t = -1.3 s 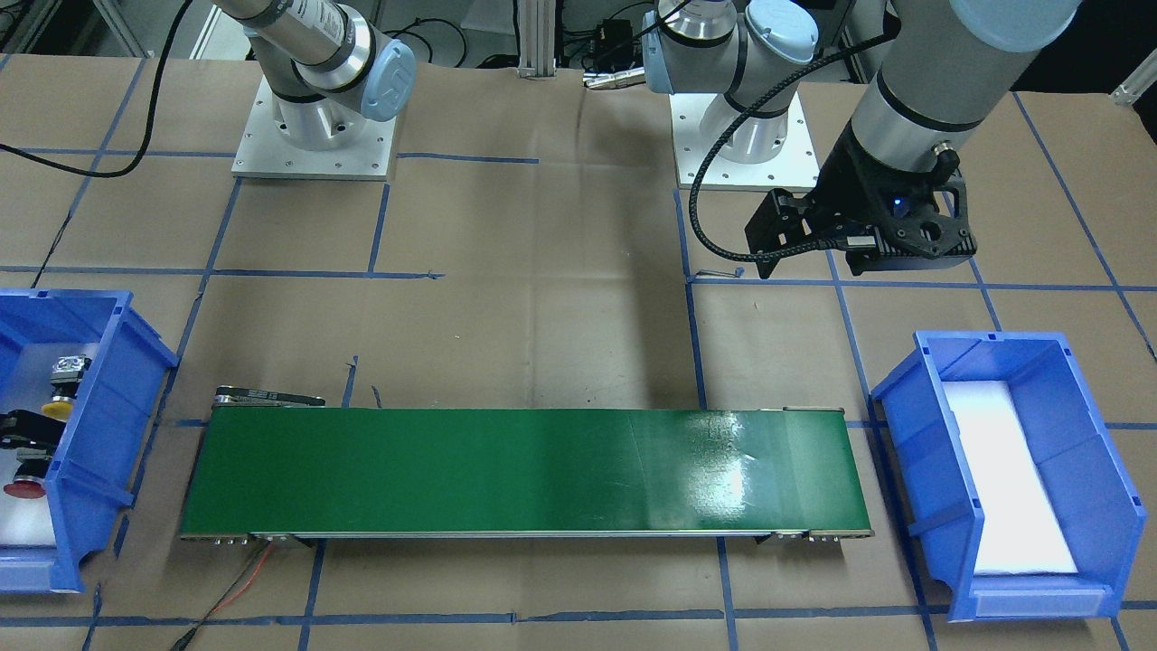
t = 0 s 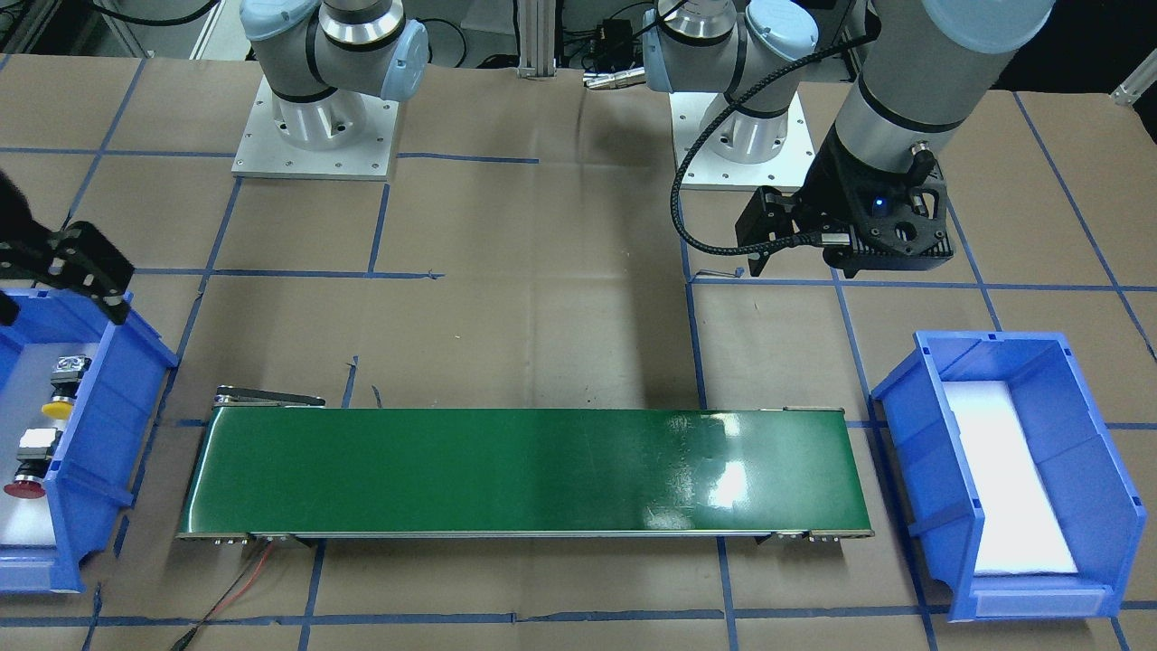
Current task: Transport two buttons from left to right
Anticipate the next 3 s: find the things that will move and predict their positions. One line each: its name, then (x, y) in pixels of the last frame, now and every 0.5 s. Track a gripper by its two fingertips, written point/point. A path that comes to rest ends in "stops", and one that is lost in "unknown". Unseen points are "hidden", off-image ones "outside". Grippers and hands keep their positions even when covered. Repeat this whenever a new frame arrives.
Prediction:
robot's right gripper: (123, 320)/(20, 321) (319, 243)/(224, 239) (359, 231)/(268, 230) stops

